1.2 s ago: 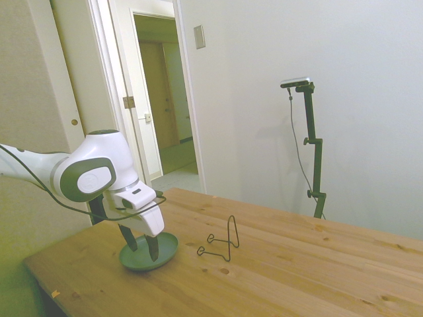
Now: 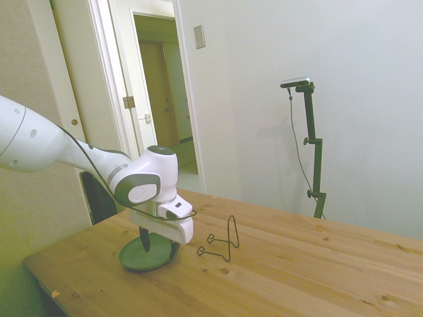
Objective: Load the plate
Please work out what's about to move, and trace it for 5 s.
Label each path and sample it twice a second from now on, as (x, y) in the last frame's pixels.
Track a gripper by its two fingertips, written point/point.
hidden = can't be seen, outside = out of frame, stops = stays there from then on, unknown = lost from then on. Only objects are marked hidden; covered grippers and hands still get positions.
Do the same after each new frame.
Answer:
green plate: (149, 252) (149, 252) (149, 252) (150, 253) (152, 255) (162, 249) (181, 232) (198, 220) (214, 209) (215, 206) (216, 206)
gripper: (170, 259)/(148, 250) (170, 260)/(149, 251) (174, 261)/(159, 254) (173, 261)/(169, 259) (175, 258)/(175, 258) (182, 240)/(182, 240) (194, 217)/(194, 217) (210, 193)/(210, 193) (219, 186)/(219, 186) (221, 184)/(221, 184) (217, 179)/(217, 179)

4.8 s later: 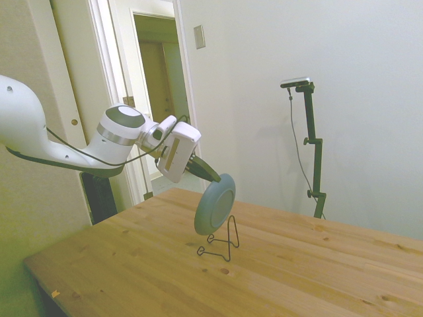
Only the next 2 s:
green plate: (215, 204) (217, 209) (218, 217) (217, 223) (219, 225)
gripper: (217, 179)/(217, 179) (218, 181)/(218, 181) (219, 191)/(219, 191) (218, 198)/(218, 198) (221, 198)/(220, 199)

